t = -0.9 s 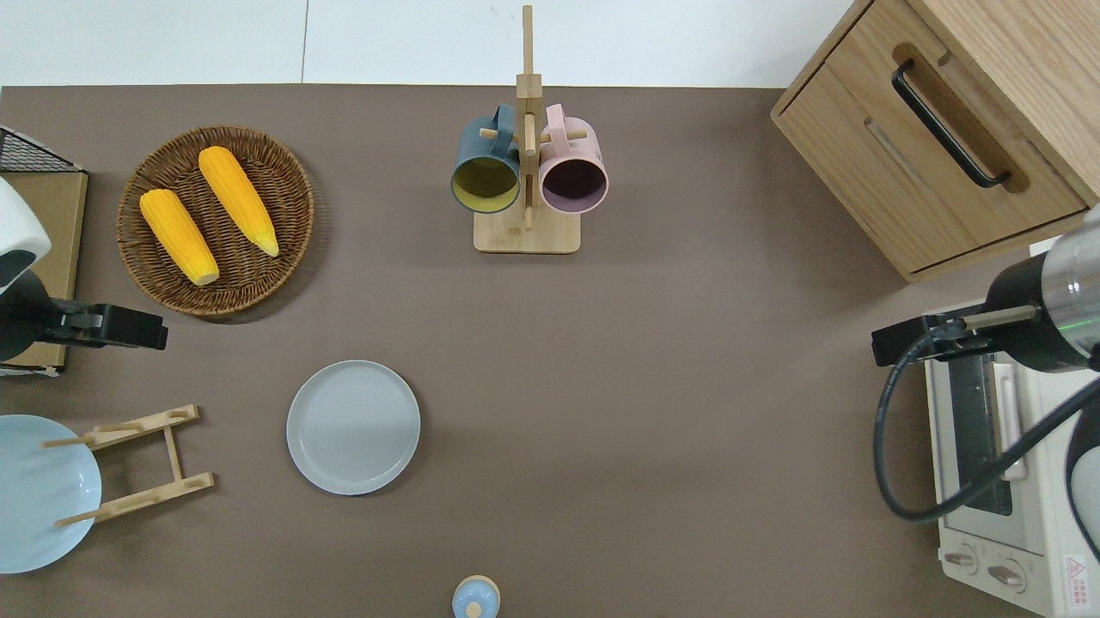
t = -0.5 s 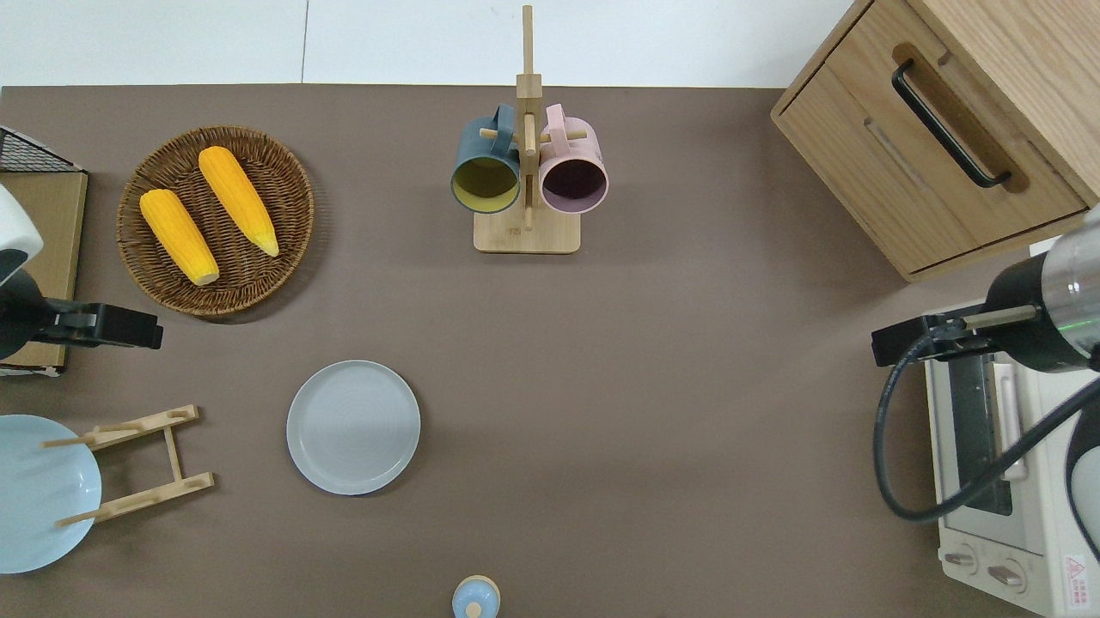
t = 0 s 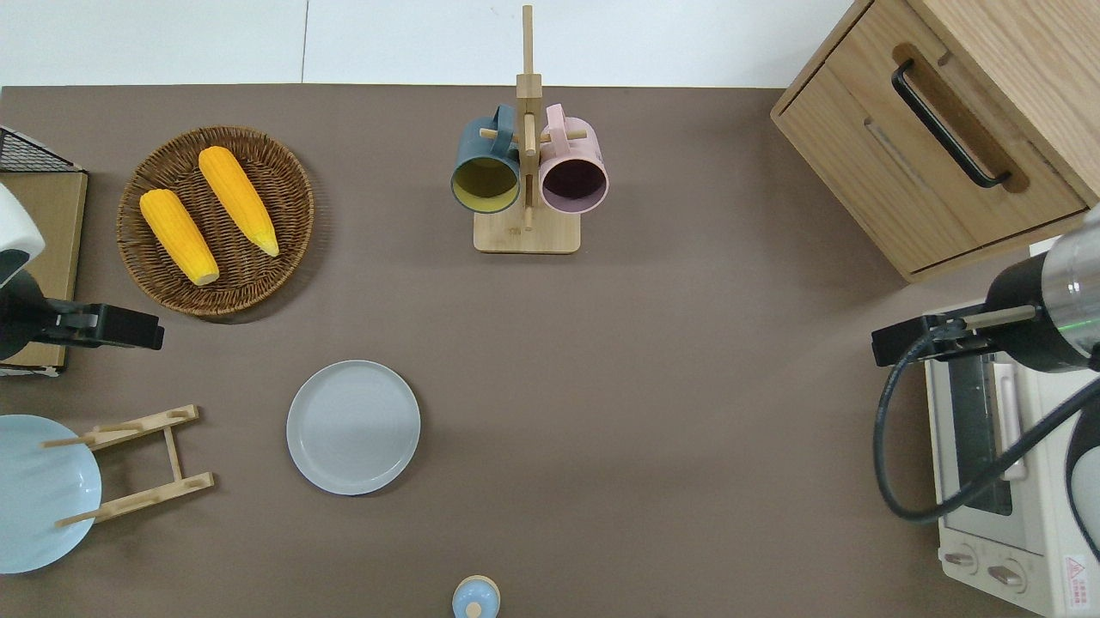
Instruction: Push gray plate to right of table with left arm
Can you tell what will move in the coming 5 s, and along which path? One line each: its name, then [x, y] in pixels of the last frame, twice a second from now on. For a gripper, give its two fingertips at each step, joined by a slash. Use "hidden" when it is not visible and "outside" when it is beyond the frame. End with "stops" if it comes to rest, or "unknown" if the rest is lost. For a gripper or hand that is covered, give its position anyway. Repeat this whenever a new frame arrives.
gray plate: [354, 427] [354, 427] [354, 427] [354, 427] [354, 427] [354, 427] [354, 427] [352, 430] [400, 427] [487, 426] [583, 429]
robot's left gripper: [157, 339]/[65, 334] [179, 353]/[92, 348] [238, 393]/[162, 388] [288, 420]/[221, 418] [305, 430]/[241, 430] [313, 433]/[251, 434] [309, 434]/[266, 434] [290, 431]/[287, 431] [326, 428]/[324, 428] [437, 419]/[435, 419] [554, 432]/[551, 433]

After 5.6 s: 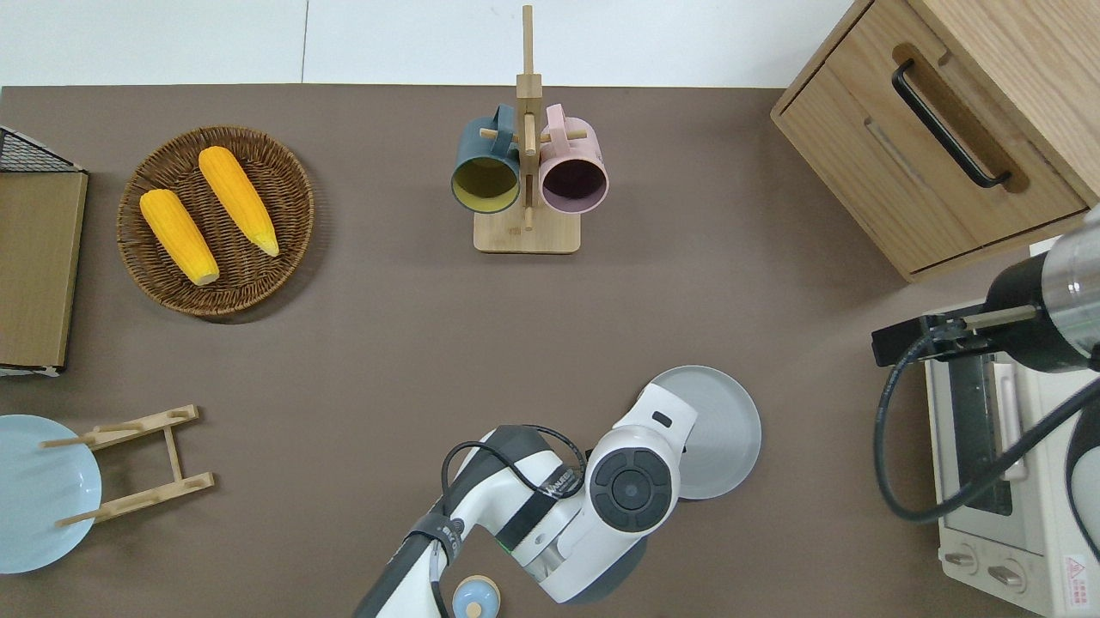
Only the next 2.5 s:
robot's left gripper: [634, 445]/[632, 445] [653, 445]/[630, 450] [634, 417]/[571, 430] [507, 387]/[434, 394] [390, 379]/[310, 381] [260, 366]/[170, 358]

